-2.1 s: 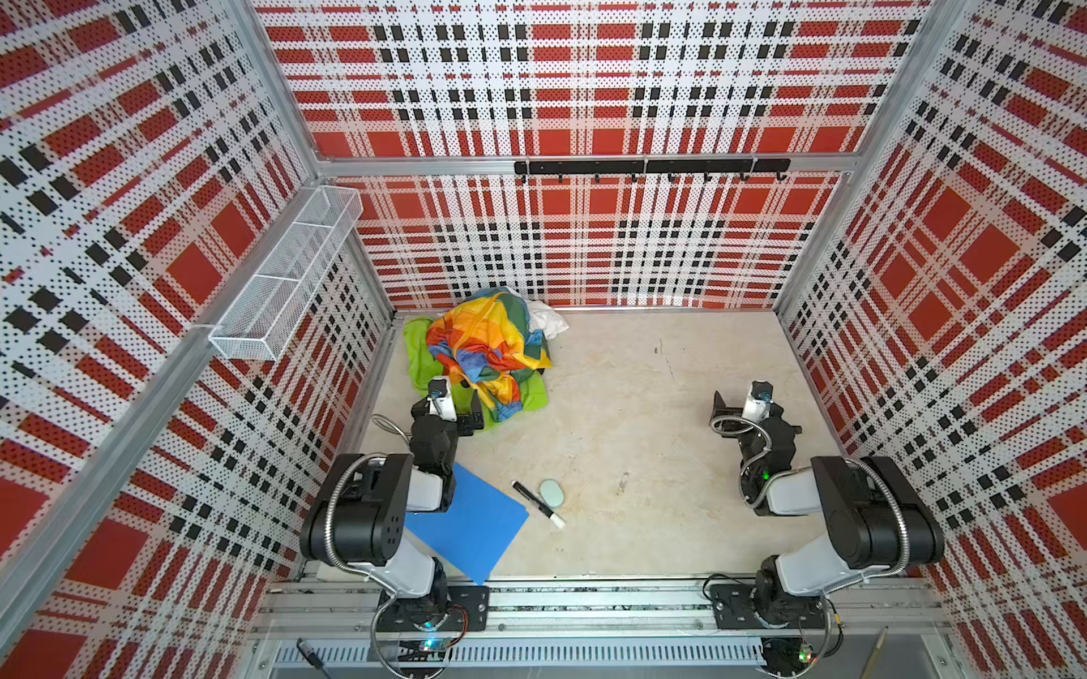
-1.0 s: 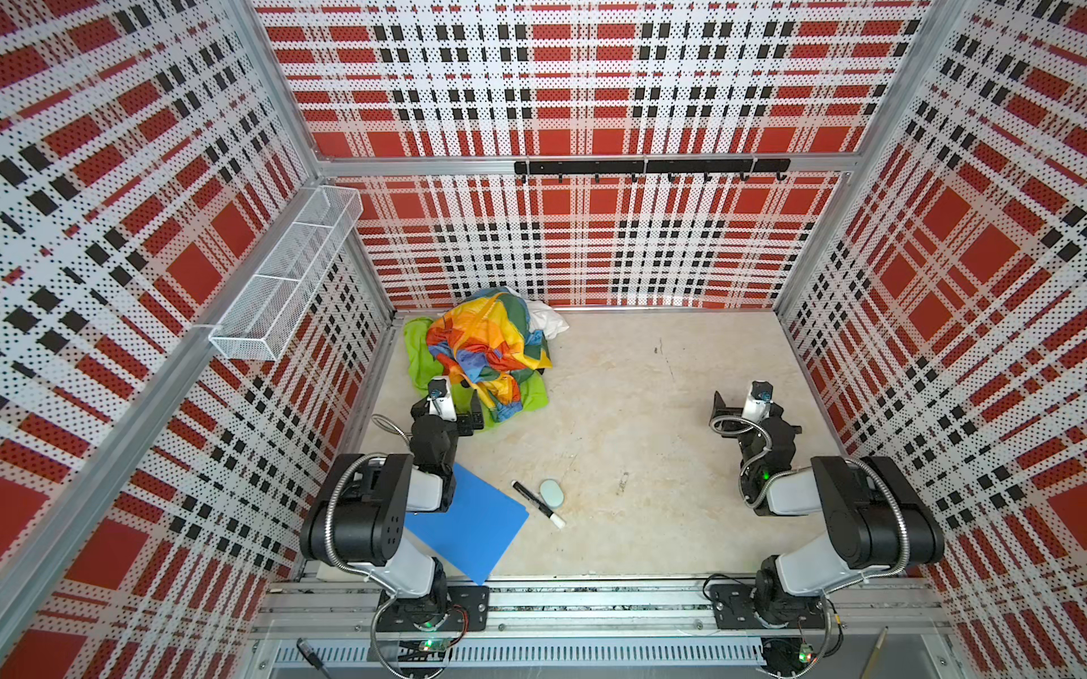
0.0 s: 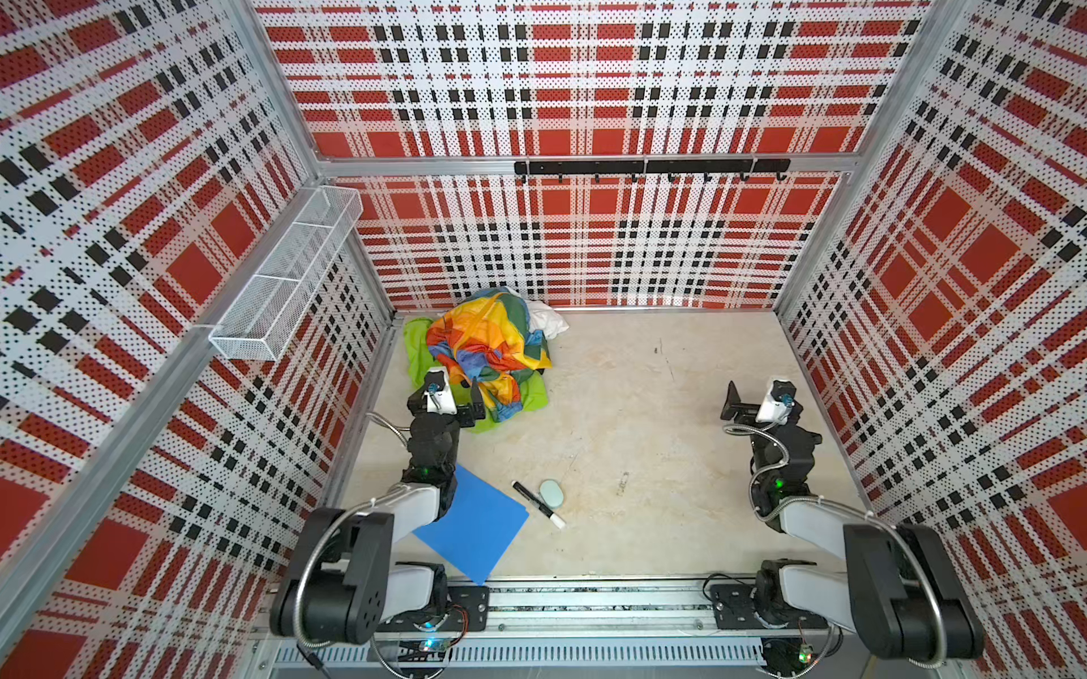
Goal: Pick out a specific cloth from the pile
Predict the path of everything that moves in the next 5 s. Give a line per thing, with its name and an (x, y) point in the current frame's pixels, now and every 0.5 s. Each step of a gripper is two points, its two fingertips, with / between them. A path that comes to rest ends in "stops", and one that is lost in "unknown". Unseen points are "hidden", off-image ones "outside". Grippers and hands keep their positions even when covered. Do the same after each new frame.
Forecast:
left gripper: (419, 387)/(476, 380) (419, 333)/(465, 329) (410, 360)/(437, 354) (427, 374)/(440, 384) (435, 381)/(441, 389) (434, 385)/(439, 390) (430, 378)/(433, 383) (431, 368)/(435, 373) (423, 350)/(426, 355) (413, 331)/(418, 337) (410, 317)/(415, 323)
right gripper: (732, 380)/(788, 390) (687, 351)/(742, 356) (611, 360)/(660, 359) (575, 375)/(621, 375) (570, 377)/(616, 377) (568, 380)/(614, 380) (573, 380)/(619, 380) (576, 380)/(622, 380) (577, 380)/(623, 380) (573, 383)/(618, 383) (568, 392)/(610, 392)

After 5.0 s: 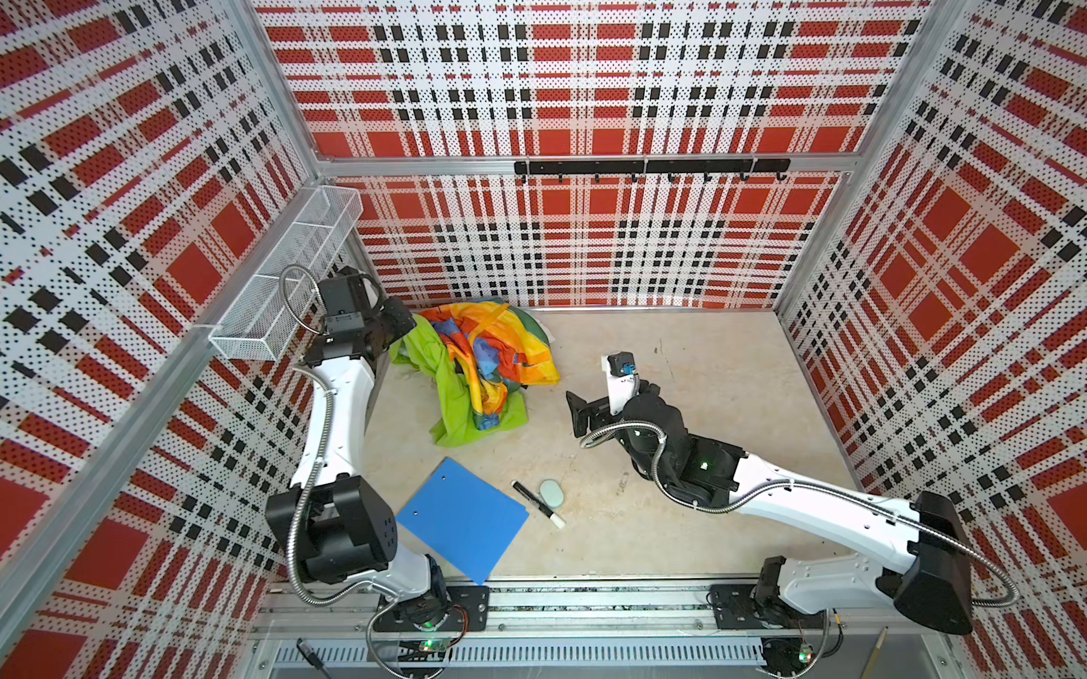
lime green cloth: (453, 380) (431, 368) (406, 358) (435, 334) (460, 317) (560, 334) (657, 352) (681, 382) (683, 406) stops
left gripper: (409, 316)/(414, 323) (397, 285)/(402, 291) (382, 239)/(387, 244) (388, 203)/(395, 207) (415, 174)/(423, 177) (545, 184)/(552, 189) (666, 224)/(670, 231) (695, 278)/(698, 284) (693, 314)/(695, 319) (698, 309)/(700, 314) (720, 338)/(720, 343)
right gripper: (567, 392)/(610, 392) (566, 394)/(610, 392) (566, 394)/(610, 392) (576, 390)/(621, 390) (594, 385)/(640, 386) (638, 377)/(689, 373) (682, 383)/(736, 386) (712, 393)/(763, 403) (699, 404)/(738, 410) (695, 428)/(725, 426) (704, 407)/(727, 398)

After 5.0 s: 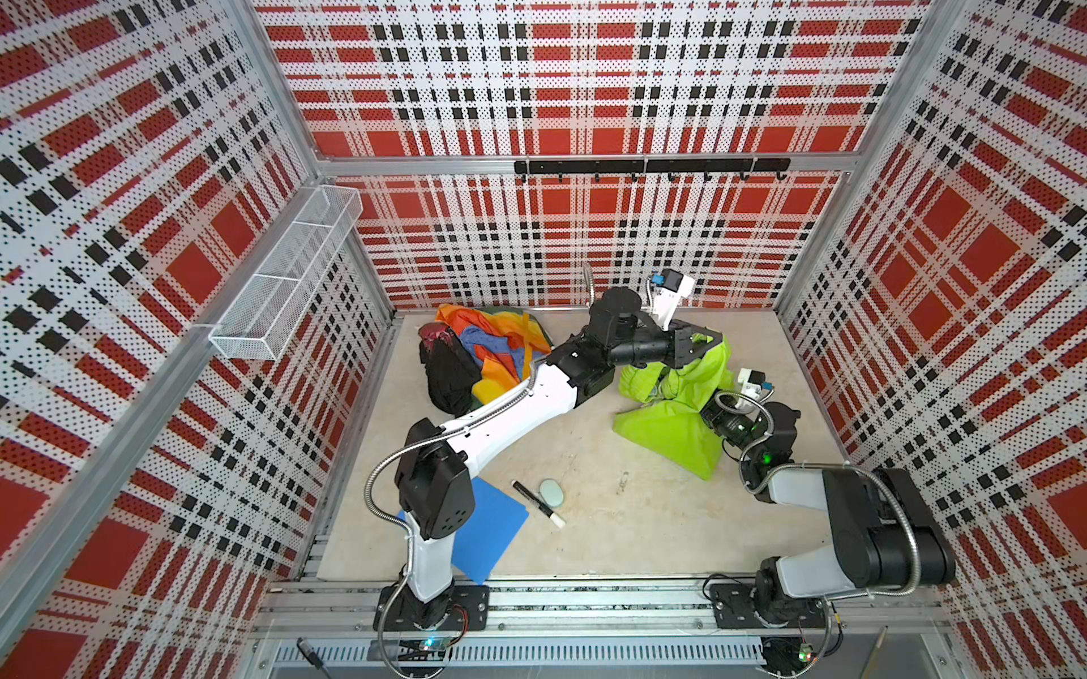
lime green cloth: (674, 407) (678, 418) (677, 412) (675, 406) (680, 406) (692, 393) (669, 399) (659, 404) (680, 409) (684, 410) (688, 412)
left gripper: (720, 334)/(720, 339) (712, 385)/(712, 390) (704, 417)/(704, 423) (692, 431)/(692, 438) (659, 396)/(658, 406) (629, 398)/(627, 410) (632, 406)/(630, 418) (623, 396)/(622, 407) (623, 384)/(623, 403) (629, 392)/(627, 408) (634, 390)/(632, 405)
right gripper: (703, 407)/(727, 399) (715, 403)/(737, 386) (716, 395)/(737, 382) (708, 388)/(730, 382) (696, 386)/(713, 377) (699, 364)/(709, 351) (669, 384)/(678, 373) (668, 412)/(674, 402) (690, 411)/(697, 399) (689, 416)/(696, 405) (694, 403)/(703, 388)

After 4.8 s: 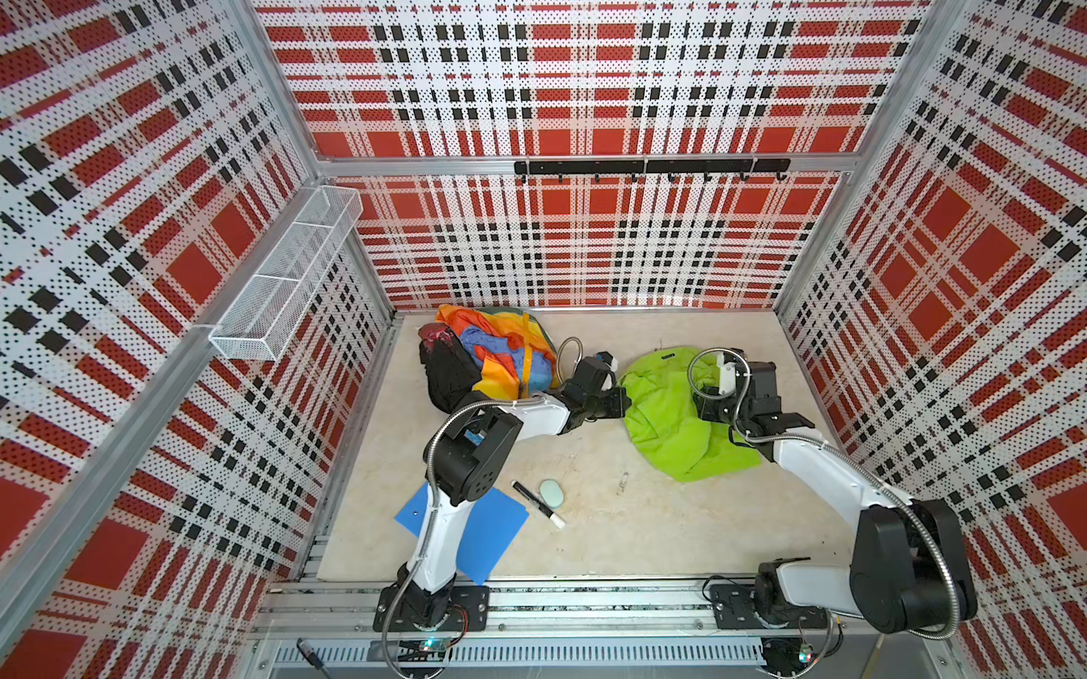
lime green cloth: (688, 412) (689, 412) (693, 412) (690, 408) (686, 396) (679, 397) (677, 391) stops
left gripper: (630, 394)/(628, 409) (641, 383)/(640, 398) (656, 392)/(654, 405) (672, 400)/(670, 410) (676, 412)/(674, 421) (657, 411)/(656, 421) (646, 399)/(643, 415) (616, 383)/(606, 409) (517, 385)/(533, 393) (453, 404)/(484, 399) (428, 419)/(462, 413)
right gripper: (695, 404)/(703, 389) (692, 401)/(702, 386) (697, 423)/(706, 410) (690, 412)/(697, 401) (668, 384)/(676, 377) (659, 414)/(668, 406) (662, 398)/(671, 387) (677, 371)/(697, 364) (707, 379)/(738, 381) (718, 398)/(754, 400) (716, 413)/(757, 410)

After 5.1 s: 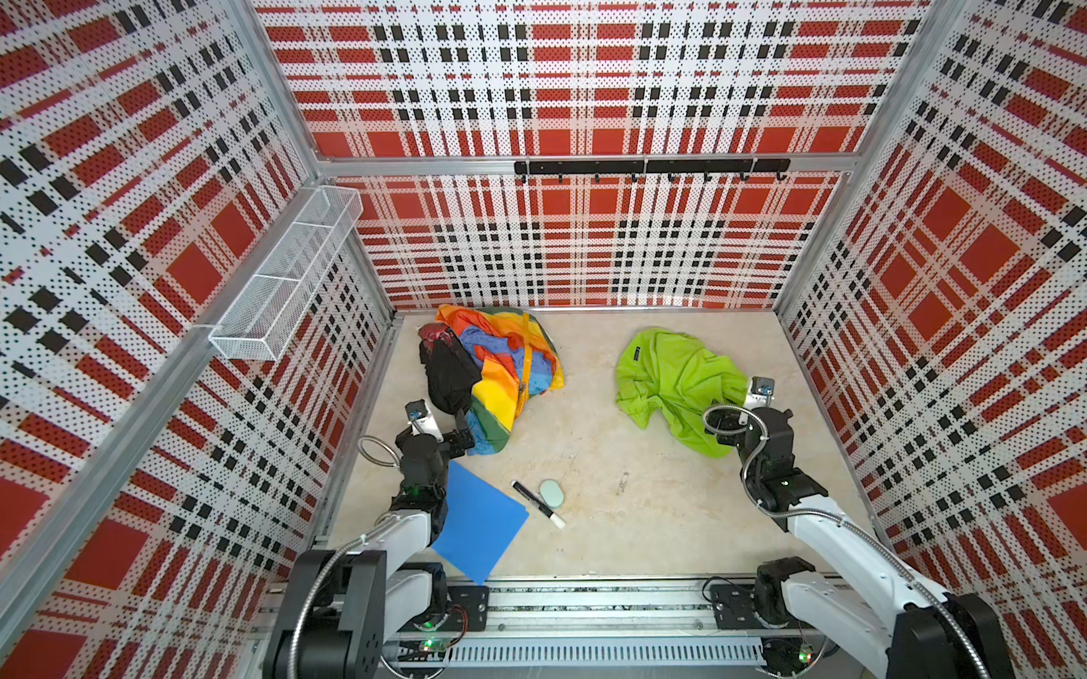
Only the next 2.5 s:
left gripper: (428, 416)/(464, 411) (422, 405)/(470, 396) stops
right gripper: (715, 416)/(758, 412) (723, 403)/(770, 406) (720, 405)/(769, 406) (722, 399)/(773, 406) (722, 396)/(774, 402) (715, 394)/(769, 399)

